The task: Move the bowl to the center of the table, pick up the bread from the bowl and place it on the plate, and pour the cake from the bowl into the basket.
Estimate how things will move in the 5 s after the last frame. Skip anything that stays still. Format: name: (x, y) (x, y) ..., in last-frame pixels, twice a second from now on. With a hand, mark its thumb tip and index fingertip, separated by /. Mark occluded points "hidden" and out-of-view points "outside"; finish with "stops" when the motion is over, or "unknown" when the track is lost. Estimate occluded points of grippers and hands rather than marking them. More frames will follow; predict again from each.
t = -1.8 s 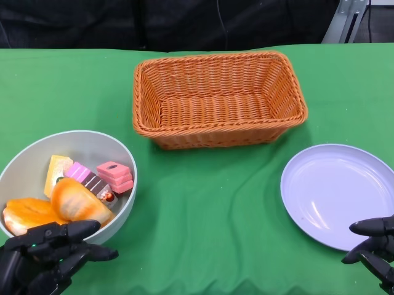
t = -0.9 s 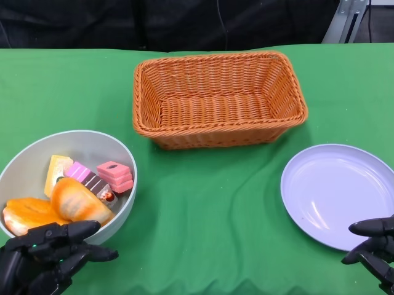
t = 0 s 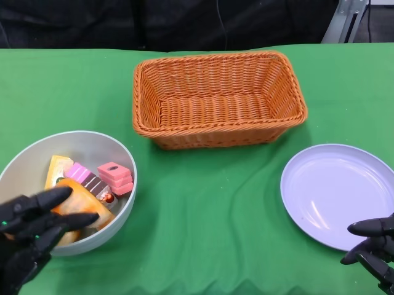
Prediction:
left three-fingered robot hand: (64, 228)/(72, 191) (53, 225)/(56, 184) (32, 211)/(27, 156) (13, 196)/(4, 137) (4, 183)/(6, 146) outside outside outside outside outside outside

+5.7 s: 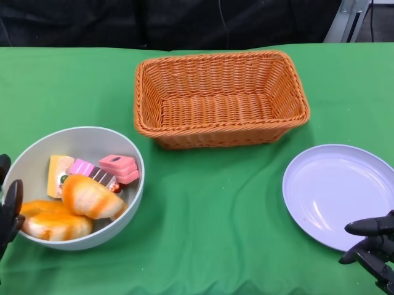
grey bowl: (73, 188) (88, 189) (104, 191) (118, 191) (137, 194) (148, 195) (164, 195) (177, 194) (183, 194) (185, 195) (179, 197)
striped croissant bread: (92, 197) (109, 197) (126, 198) (139, 198) (158, 200) (169, 200) (183, 200) (193, 199) (200, 199) (201, 199) (198, 200)
golden glazed bread: (54, 221) (70, 222) (87, 225) (102, 226) (122, 229) (134, 230) (152, 232) (164, 231) (173, 231) (175, 232) (171, 235)
left three-fingered robot hand: (19, 180)/(7, 155) (35, 187)/(22, 159) (51, 196)/(38, 164) (63, 202)/(51, 168) (81, 208)/(70, 173) (91, 213)/(81, 176) (103, 219)/(95, 178) (112, 222)/(106, 179) (116, 226)/(113, 183) (117, 229)/(114, 184) (98, 211)/(86, 168)

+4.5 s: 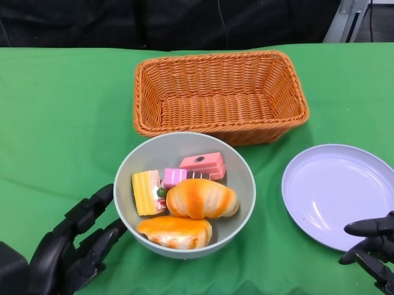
left three-fingered robot hand: (117, 229)/(114, 184) (98, 211)/(86, 168) (80, 191)/(66, 146) (80, 196)/(70, 144) (69, 195)/(62, 152) (78, 198)/(73, 160) (102, 213)/(97, 160) (93, 207)/(86, 158) (87, 204)/(82, 161) stops
right three-fingered robot hand: (355, 254)/(344, 229) (354, 254)/(343, 229) (353, 254)/(342, 229) (351, 254)/(340, 229) (350, 253)/(340, 228) (352, 249)/(343, 225) (349, 247)/(340, 221) (334, 230)/(323, 192) (300, 219)/(281, 171) (263, 208)/(241, 154) (227, 197)/(204, 138)

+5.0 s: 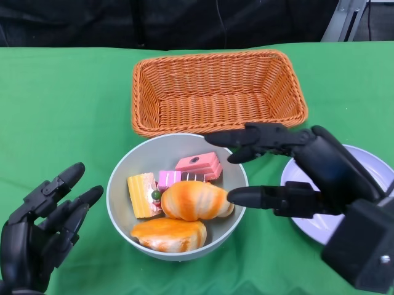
grey bowl: (179, 197) (179, 197) (179, 197) (179, 197) (179, 197) (179, 197) (179, 197) (179, 197) (180, 197) (180, 195) (180, 189)
striped croissant bread: (198, 200) (198, 200) (198, 200) (198, 200) (198, 200) (198, 200) (198, 200) (198, 200) (199, 200) (196, 198) (194, 192)
golden glazed bread: (171, 235) (171, 235) (171, 235) (171, 235) (171, 235) (171, 235) (171, 235) (171, 235) (172, 235) (172, 232) (172, 226)
left three-fingered robot hand: (88, 204)/(83, 163) (90, 206)/(83, 167) (90, 208)/(83, 168) (89, 208)/(82, 168) (94, 209)/(86, 170) (99, 211)/(92, 173) (99, 214)/(93, 175) (100, 214)/(93, 175) (102, 214)/(95, 175) (104, 216)/(96, 178) (105, 216)/(97, 178)
right three-fingered robot hand: (227, 197)/(204, 138) (211, 201)/(187, 143) (203, 210)/(177, 153) (204, 227)/(176, 169) (203, 233)/(175, 176) (202, 233)/(177, 178) (205, 220)/(181, 166) (207, 216)/(184, 164) (209, 224)/(185, 174) (199, 218)/(180, 169) (197, 210)/(177, 164)

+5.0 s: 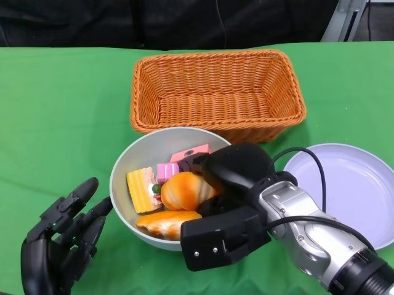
striped croissant bread: (194, 192) (192, 191) (187, 184) (178, 173) (173, 162) (213, 161) (273, 161) (306, 155) (335, 163) (354, 176) (357, 178)
left three-fingered robot hand: (105, 216)/(97, 178) (104, 216)/(96, 178) (104, 215)/(96, 177) (104, 213)/(96, 177) (107, 214)/(99, 177) (102, 214)/(94, 177) (94, 214)/(87, 178) (91, 214)/(83, 178) (86, 216)/(79, 179) stops
right three-fingered robot hand: (197, 210)/(177, 164) (195, 208)/(175, 168) (190, 202)/(169, 163) (181, 192)/(159, 151) (179, 185)/(157, 138) (220, 187)/(200, 136) (277, 189)/(264, 137) (307, 183)/(299, 131) (332, 192)/(330, 141) (348, 203)/(348, 157) (349, 203)/(350, 160)

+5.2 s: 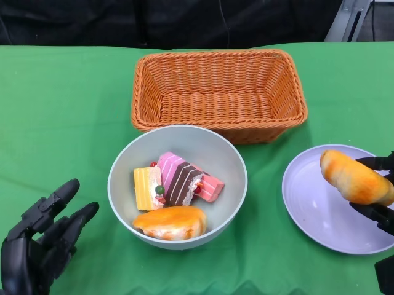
striped croissant bread: (358, 179) (353, 185) (340, 200) (338, 204) (335, 207) (331, 211) (328, 214) (327, 210) (326, 203) (320, 211) (321, 211)
left three-fingered robot hand: (84, 216)/(78, 179) (84, 216)/(78, 179) (86, 211)/(78, 174) (87, 204)/(79, 166) (89, 202)/(81, 165) (88, 203)/(80, 165) (88, 204)/(81, 167) (89, 207)/(82, 170) (90, 210)/(83, 175) (88, 210)/(80, 174) (87, 208)/(79, 171)
right three-fingered robot hand: (350, 203)/(351, 160) (345, 208)/(347, 167) (336, 222)/(333, 182) (337, 228)/(331, 186) (336, 235)/(329, 185) (331, 243)/(329, 178) (327, 246)/(328, 176) (325, 239)/(330, 167) (325, 226)/(335, 152) (315, 214)/(325, 134) (308, 210)/(317, 127)

